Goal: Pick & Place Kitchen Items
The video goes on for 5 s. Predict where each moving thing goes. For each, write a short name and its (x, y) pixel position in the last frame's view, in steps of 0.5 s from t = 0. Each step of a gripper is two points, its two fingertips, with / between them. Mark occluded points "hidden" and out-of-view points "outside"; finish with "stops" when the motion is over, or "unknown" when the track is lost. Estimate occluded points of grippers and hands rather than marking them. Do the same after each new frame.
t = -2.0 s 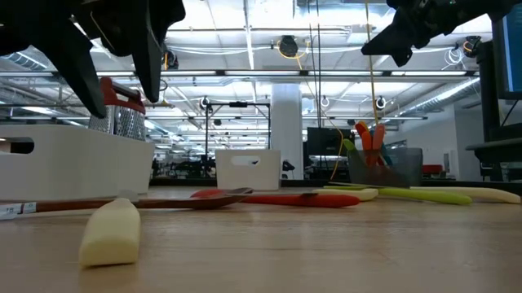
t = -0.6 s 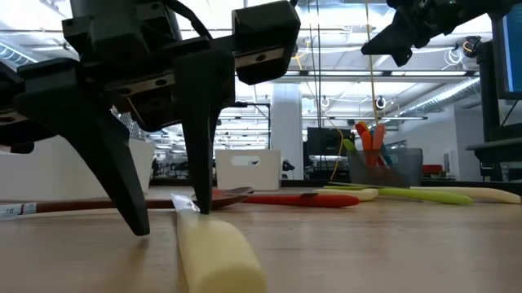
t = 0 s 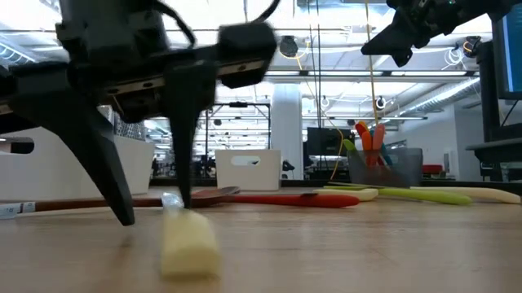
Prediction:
cream-handled knife: (188, 238) (158, 229) (128, 220) (108, 214) (104, 215) (144, 137) (204, 32) (244, 27) (277, 34) (277, 87) (262, 112)
robot's left gripper: (96, 255)/(149, 244) (116, 190)/(156, 182) (118, 193)/(157, 186) (101, 243)/(142, 241) (101, 241)/(110, 241) (99, 169)/(108, 168) (208, 34)/(213, 31) (263, 10)/(266, 6) (274, 44)/(276, 41) (281, 93)/(283, 91) (258, 121)/(260, 119)

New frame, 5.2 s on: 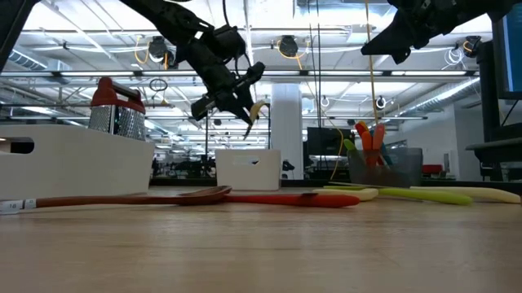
cream-handled knife: (254, 117) (256, 131) (255, 144) (254, 143) (254, 142) (253, 142) (254, 144) (253, 149) (256, 151) (259, 154) (262, 156)
robot's left gripper: (255, 120)/(258, 118) (254, 134)/(257, 132) (257, 147)/(260, 145) (252, 150)/(258, 146) (252, 151)/(257, 147) (252, 150)/(258, 146) (254, 150)/(259, 146) (252, 152)/(258, 148) (254, 139)/(260, 135) (262, 62)/(267, 54) (261, 1)/outside
robot's right gripper: (363, 51)/(363, 52) (363, 52)/(362, 52) (363, 52)/(363, 53) (362, 52)/(362, 52) (362, 52)/(362, 52) (362, 52)/(362, 52) (362, 52)/(362, 52) (362, 52)/(362, 52) (363, 52)/(362, 52) (363, 53)/(363, 53) (369, 32)/(369, 32)

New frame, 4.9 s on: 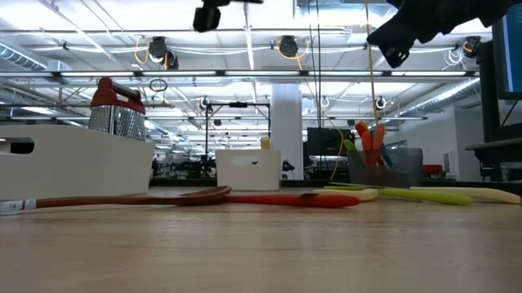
cream-handled knife: (336, 195) (336, 195) (336, 195) (336, 195) (336, 195) (336, 195) (336, 195) (336, 195) (337, 195) (341, 191) (332, 167)
robot's left gripper: (261, 4)/outside outside outside outside outside (96, 1)/outside stops
robot's right gripper: (369, 39)/(368, 40) outside (308, 10)/(307, 10) (278, 21)/(278, 22) (302, 91)/(301, 91) (330, 130)/(310, 133) (344, 159)/(321, 159) (360, 189)/(335, 185) (371, 221)/(350, 213) (363, 221)/(357, 220) (345, 190)/(340, 190)

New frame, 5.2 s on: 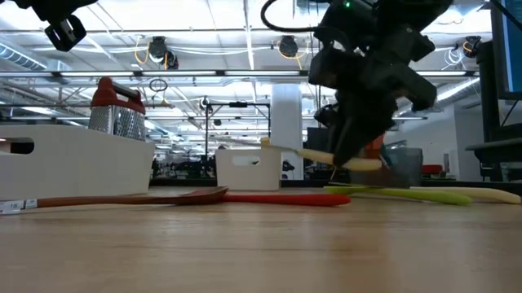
cream-handled knife: (328, 158) (276, 46) (266, 43) (273, 76) (255, 100) (249, 115) (250, 126) (251, 138) (252, 150) (251, 160) (251, 160)
robot's right gripper: (333, 165)/(329, 165) (283, 53)/(283, 61) (261, 38)/(262, 45) (269, 71)/(270, 77) (259, 103)/(260, 108) (245, 115)/(248, 121) (251, 121)/(254, 127) (253, 125)/(257, 132) (249, 123)/(256, 135) (238, 95)/(243, 109) (251, 61)/(252, 65)

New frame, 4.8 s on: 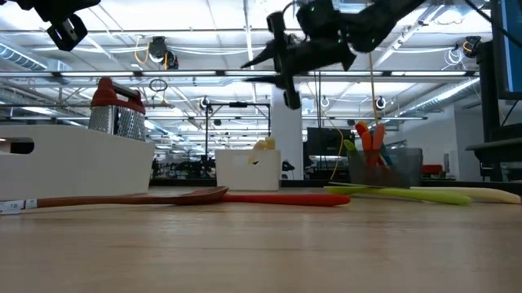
cream-handled knife: (450, 193) (450, 193) (450, 193) (450, 193) (450, 193) (450, 193) (450, 193) (450, 193) (450, 193) (448, 193) (440, 188)
robot's left gripper: (99, 2)/outside (100, 2)/outside (101, 2)/outside (111, 11)/(107, 1) (114, 14)/(110, 4) stops
robot's right gripper: (240, 69)/(243, 80) (280, 60)/(280, 61) (349, 86)/(349, 86) (396, 103)/(398, 111) (460, 151)/(457, 160) (461, 173)/(454, 178) (452, 174)/(443, 177) (465, 196)/(456, 198) (493, 225)/(486, 225) (485, 225)/(483, 224) (462, 206)/(460, 206)

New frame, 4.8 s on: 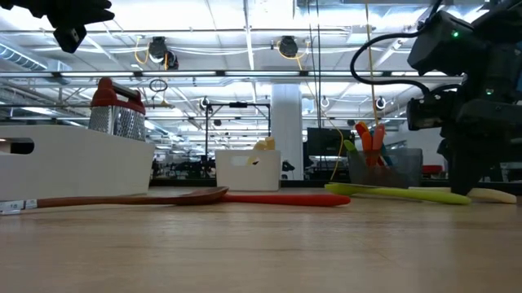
cream-handled knife: (446, 193) (429, 179) (404, 155) (373, 99) (375, 61) hidden hidden hidden (253, 44) (253, 89) (251, 110)
robot's right gripper: (481, 222)/(478, 222) (446, 187)/(444, 189) (421, 165)/(420, 169) (387, 108)/(386, 116) (388, 10)/(384, 24) outside outside outside (249, 43)/(250, 49) (247, 84)/(248, 89) (247, 107)/(249, 112)

